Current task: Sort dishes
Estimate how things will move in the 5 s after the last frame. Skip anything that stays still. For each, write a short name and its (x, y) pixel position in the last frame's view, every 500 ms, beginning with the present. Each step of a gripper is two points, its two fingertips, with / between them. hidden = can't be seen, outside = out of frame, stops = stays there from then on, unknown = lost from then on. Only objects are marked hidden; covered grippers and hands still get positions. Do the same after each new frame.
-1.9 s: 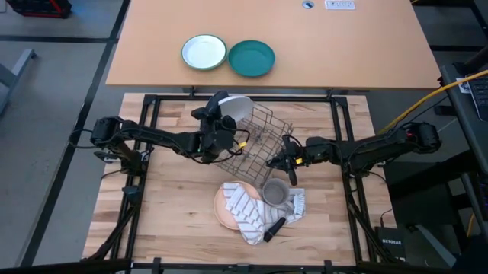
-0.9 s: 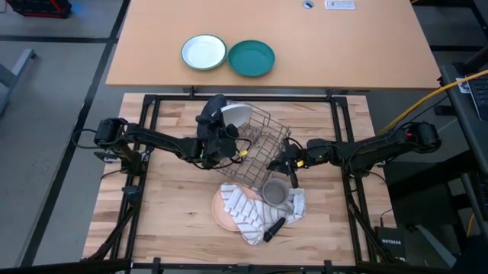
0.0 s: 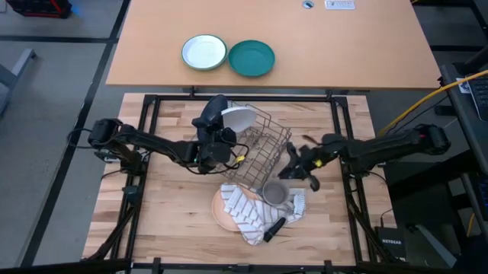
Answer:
white plate: (237, 119) (240, 123) (243, 128) (243, 129) (238, 128) (232, 126) (226, 125) (226, 127) (225, 129) (225, 129) (224, 124)
robot's left gripper: (220, 112)/(220, 112) (221, 115)/(221, 115) (222, 119)/(222, 119) (222, 121)/(222, 121) (224, 129)/(224, 129) (222, 139)/(228, 144) (218, 158)/(224, 165) (215, 162)/(220, 168) stops
robot's right gripper: (280, 178)/(278, 176) (288, 114)/(289, 112) (263, 119)/(264, 113) (254, 120)/(255, 109) (250, 112)/(250, 110) (245, 115)/(245, 114) (235, 113)/(234, 112) (231, 117)/(230, 116) (232, 121)/(231, 120) (233, 119)/(231, 114) (229, 113)/(228, 107)

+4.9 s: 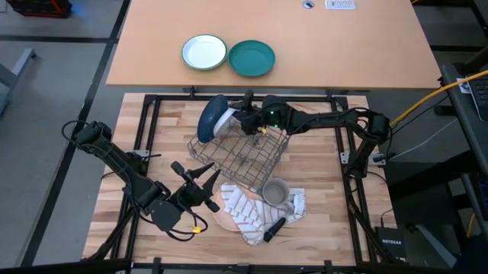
robot's left gripper: (215, 162)/(220, 168) (215, 162)/(220, 168) (221, 137)/(227, 142) (222, 135)/(226, 140) (216, 128)/(221, 131) (212, 125)/(217, 128) (211, 128)/(217, 131) (212, 135)/(217, 138) (214, 181)/(218, 185) (211, 198)/(215, 202) (211, 200)/(215, 204)
robot's right gripper: (229, 112)/(228, 106) (228, 124)/(227, 118) (227, 128)/(225, 122) (227, 128)/(225, 122) (227, 128)/(225, 122) (227, 127)/(225, 122) (228, 123)/(227, 117) (229, 119)/(227, 113) (231, 134)/(229, 129) (252, 163)/(248, 158) (264, 191)/(259, 186)

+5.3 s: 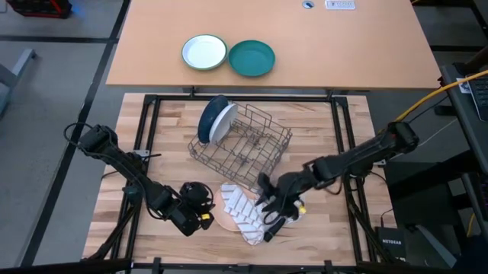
robot's right gripper: (261, 211)/(256, 205) (244, 217)/(240, 210) (247, 216)/(246, 208) (245, 215)/(245, 208) (249, 197)/(249, 189) (247, 195)/(247, 188) (251, 215)/(249, 208) (252, 220)/(251, 212) (250, 221)/(250, 214) (248, 218)/(248, 217) (251, 207)/(251, 207)

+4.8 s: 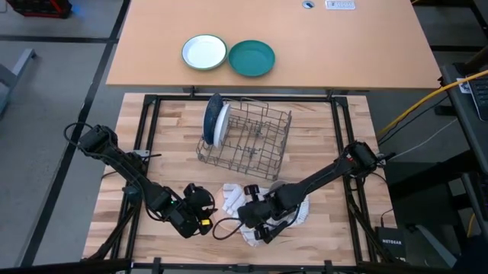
pink plate: (236, 208) (236, 208) (236, 208) (237, 208) (237, 207) (236, 207) (236, 207) (236, 207) (237, 206) (230, 199) (234, 210)
striped towel: (264, 212) (268, 203) (276, 203) (279, 211) (278, 218) (276, 220) (276, 220) (276, 220) (275, 219) (270, 218) (269, 218)
robot's left gripper: (215, 204)/(217, 209) (214, 204)/(217, 209) (214, 204)/(217, 209) (215, 204)/(217, 209) (215, 204)/(217, 209) (217, 207)/(218, 213) (219, 236)/(217, 243) (222, 223)/(219, 229) (220, 214)/(218, 219) (219, 219)/(219, 219) (225, 234)/(225, 234)
robot's right gripper: (244, 215)/(244, 214) (267, 199)/(266, 199) (285, 212)/(284, 212) (296, 228)/(296, 228) (296, 246)/(296, 241) (294, 243)/(293, 235) (283, 237)/(281, 229) (275, 237)/(274, 229) (273, 236)/(271, 228) (269, 235)/(267, 227) (264, 237)/(259, 231)

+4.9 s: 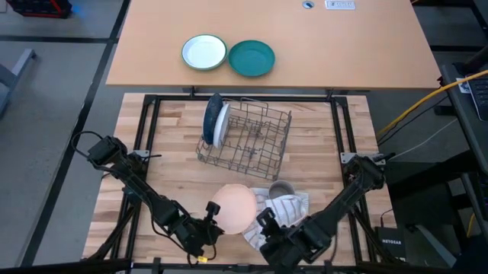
pink plate: (233, 209) (236, 214) (237, 218) (238, 218) (241, 216) (222, 194) (218, 157) (228, 116) (278, 107) (275, 112) (257, 118)
robot's left gripper: (224, 232)/(224, 232) (225, 237)/(225, 237) (226, 239)/(226, 239) (226, 239)/(226, 240) (227, 220)/(225, 228) (184, 213)/(182, 222) (166, 225)/(164, 232) (156, 234)/(154, 239) (152, 239)/(151, 242) stops
robot's right gripper: (265, 239)/(261, 232) (258, 230)/(253, 224) (258, 239)/(253, 233) (255, 235)/(254, 234) (256, 236)/(255, 235) (232, 232)/(232, 232) (218, 186)/(218, 186) (216, 144)/(216, 144) (265, 125)/(265, 124) (260, 143)/(261, 143) (220, 149)/(220, 149)

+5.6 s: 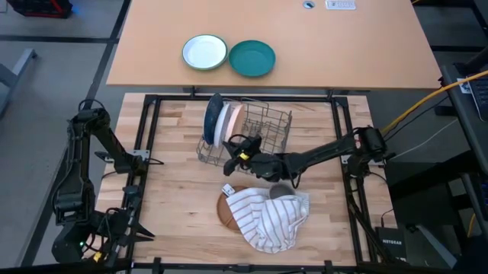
robot's left gripper: (152, 240)/(151, 242) (152, 240)/(151, 242) (152, 240)/(151, 242) (152, 240)/(151, 242) (152, 240)/(151, 242) (152, 240)/(151, 242) (152, 240)/(151, 242) (152, 240)/(151, 242) (152, 240)/(151, 242) (162, 236)/(162, 238) (192, 225)/(192, 227)
robot's right gripper: (224, 141)/(224, 141) (219, 138)/(219, 138) (221, 140)/(221, 140) (223, 139)/(224, 139) (224, 143)/(226, 142) (223, 143)/(226, 142) (220, 150)/(225, 145) (219, 155)/(223, 150) (217, 203)/(219, 195) (232, 237)/(233, 227) (228, 247)/(228, 237)

